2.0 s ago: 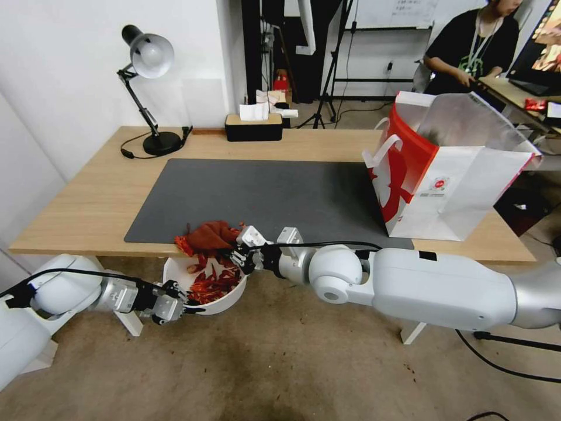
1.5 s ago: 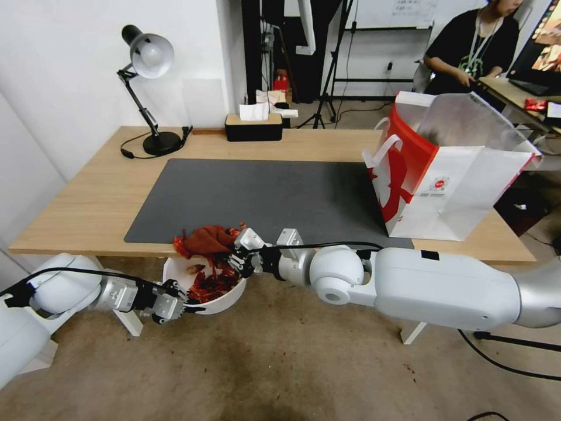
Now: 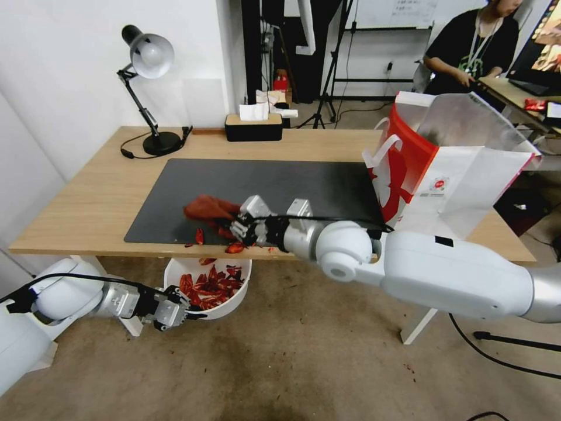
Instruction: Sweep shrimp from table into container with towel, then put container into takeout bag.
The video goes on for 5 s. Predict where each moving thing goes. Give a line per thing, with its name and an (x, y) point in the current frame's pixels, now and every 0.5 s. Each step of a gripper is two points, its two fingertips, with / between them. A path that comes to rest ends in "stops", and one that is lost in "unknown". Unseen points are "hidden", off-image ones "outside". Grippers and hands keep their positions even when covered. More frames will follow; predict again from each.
reddish-brown towel: (213, 213) (257, 189) (258, 211) (250, 223) (232, 225) (218, 230) (209, 237) (200, 245) (197, 254) (202, 258) (202, 234)
pile of red shrimp shells: (213, 279) (216, 282) (216, 282) (215, 282) (212, 282) (208, 282) (203, 283) (198, 284) (197, 286) (199, 286) (203, 285)
small red shrimp piece: (200, 236) (200, 236) (200, 236) (200, 236) (198, 236) hidden hidden hidden hidden hidden (181, 231)
robot's right gripper: (222, 214)/(221, 215) (263, 192)/(261, 193) (270, 215)/(268, 216) (255, 236)/(253, 238) (237, 237)/(236, 238) (220, 242)/(218, 243) (213, 247)/(212, 248) (207, 256)/(206, 258) (205, 266)/(204, 267) (212, 267)/(211, 269) (204, 246)/(203, 247)

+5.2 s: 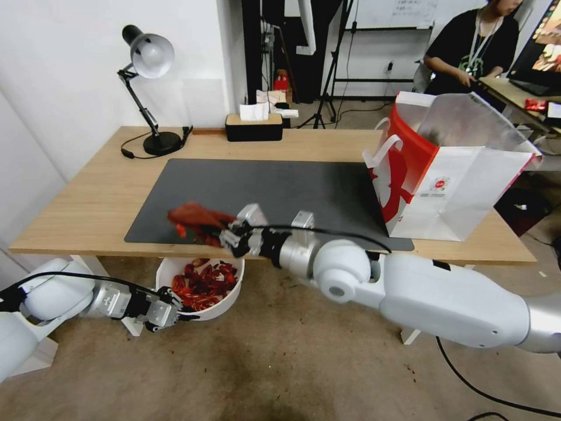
reddish-brown towel: (202, 221) (243, 183) (272, 177) (286, 180) (296, 184) (302, 190) (321, 197) (326, 201) stops
white round plastic container: (200, 284) (201, 291) (185, 306) (156, 314) (124, 320) (111, 305) (110, 307) (106, 310) (106, 301) (130, 253) (189, 187)
pile of red shrimp shells: (204, 284) (206, 293) (190, 311) (162, 320) (132, 326) (121, 312) (119, 315) (116, 318) (117, 309) (141, 262) (197, 196)
small red shrimp piece: (181, 231) (223, 186) (252, 178) (266, 180) (277, 184) (282, 194) (288, 198) stops
robot's left gripper: (195, 315)/(194, 315) (195, 323)/(195, 323) (181, 343)/(181, 343) (142, 364)/(142, 364) (119, 368)/(119, 368) (107, 354)/(107, 354) (106, 355)/(106, 356) (100, 364)/(100, 364) (99, 360)/(99, 360) (128, 301)/(128, 301) (189, 221)/(189, 222)
robot's right gripper: (208, 223)/(206, 224) (249, 179)/(248, 180) (278, 180)/(277, 181) (291, 176)/(290, 177) (300, 186)/(299, 186) (306, 192)/(304, 193) (326, 203)/(325, 204) (334, 202)/(320, 210) (347, 191)/(316, 209) (337, 200)/(306, 221) (337, 217)/(307, 241)

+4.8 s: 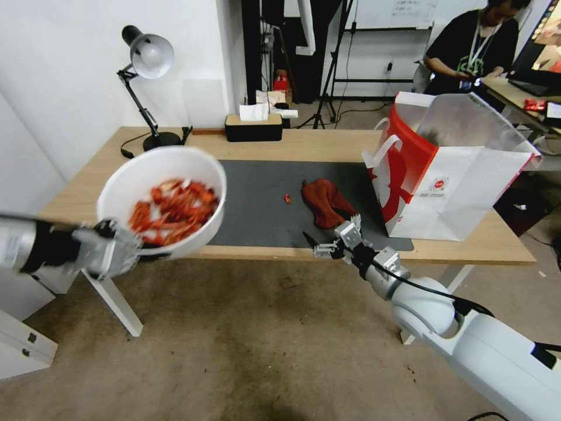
white round plastic container: (162, 203) (230, 164) (302, 126) (386, 91) (453, 70) (489, 85) (481, 98) (462, 121) (435, 152) stops
pile of red shrimp shells: (174, 211) (232, 173) (295, 136) (375, 104) (439, 87) (473, 101) (466, 114) (451, 142) (430, 172) hidden hidden
robot's left gripper: (166, 252)/(166, 252) (219, 199)/(219, 200) (295, 154)/(295, 155) (385, 133)/(385, 133) (440, 106)/(440, 107) (479, 122)/(479, 122) (465, 135)/(465, 136) (463, 134)/(458, 146) (481, 90)/(470, 129) (372, 16)/(380, 64) (224, 23)/(252, 62)
robot's right gripper: (334, 209)/(305, 233) (341, 228)/(312, 253) (363, 237)/(331, 262) (372, 237)/(339, 261) (379, 239)/(345, 263) (385, 241)/(350, 264) (382, 242)/(348, 266) (380, 245)/(345, 268) (384, 245)/(349, 269) (399, 235)/(361, 254) (402, 229)/(363, 244)

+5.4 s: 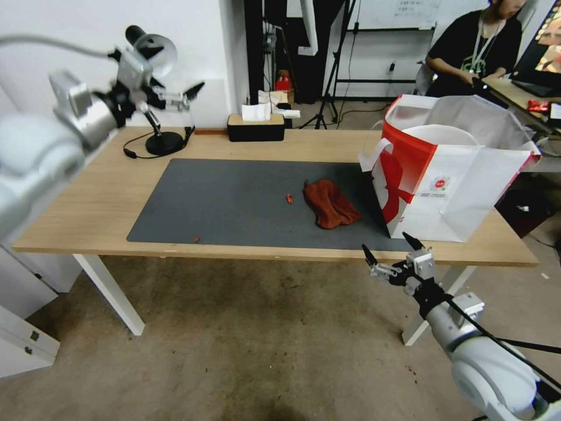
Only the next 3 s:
robot's left gripper: (164, 52)/(203, 86) (130, 147)/(177, 167) (140, 240)/(187, 247) (156, 268)/(199, 274) (153, 263)/(195, 270) (152, 259)/(195, 265) (150, 257)/(193, 262)
robot's right gripper: (404, 235)/(365, 246) (406, 242)/(366, 250) (410, 251)/(369, 256) (411, 262)/(368, 266) (408, 267)/(366, 270) (408, 273)/(365, 274) (408, 272)/(366, 273)

